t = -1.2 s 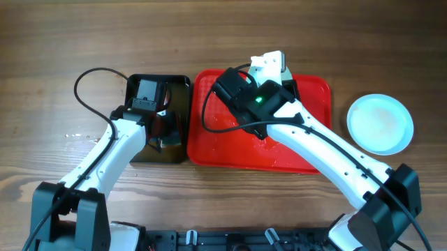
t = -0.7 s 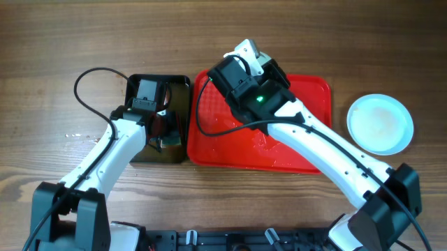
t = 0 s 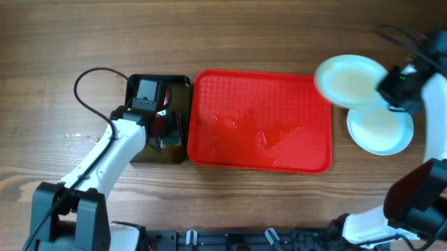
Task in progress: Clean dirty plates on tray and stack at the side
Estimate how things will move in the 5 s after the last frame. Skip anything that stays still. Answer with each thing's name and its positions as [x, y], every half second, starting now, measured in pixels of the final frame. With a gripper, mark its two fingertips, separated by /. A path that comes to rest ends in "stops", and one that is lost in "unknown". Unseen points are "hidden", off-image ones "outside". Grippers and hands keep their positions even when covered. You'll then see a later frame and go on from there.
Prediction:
pale green plate: [351, 82] [384, 118] [380, 123] stops
robot's left gripper: [158, 130]/[178, 128] [158, 130]/[178, 128] [155, 123]/[180, 120] [142, 137]/[177, 128] [134, 148]/[171, 144] [134, 148]/[171, 144] [134, 148]/[171, 145] [134, 148]/[171, 145] [134, 148]/[171, 145] [129, 150]/[166, 144] [120, 132]/[153, 130]
robot's right gripper: [386, 97]/[386, 97] [406, 136]/[409, 141] [338, 97]/[351, 103] [298, 113]/[332, 112] [308, 129]/[345, 127] [307, 127]/[344, 127] [313, 130]/[355, 118] [308, 131]/[346, 125] stops

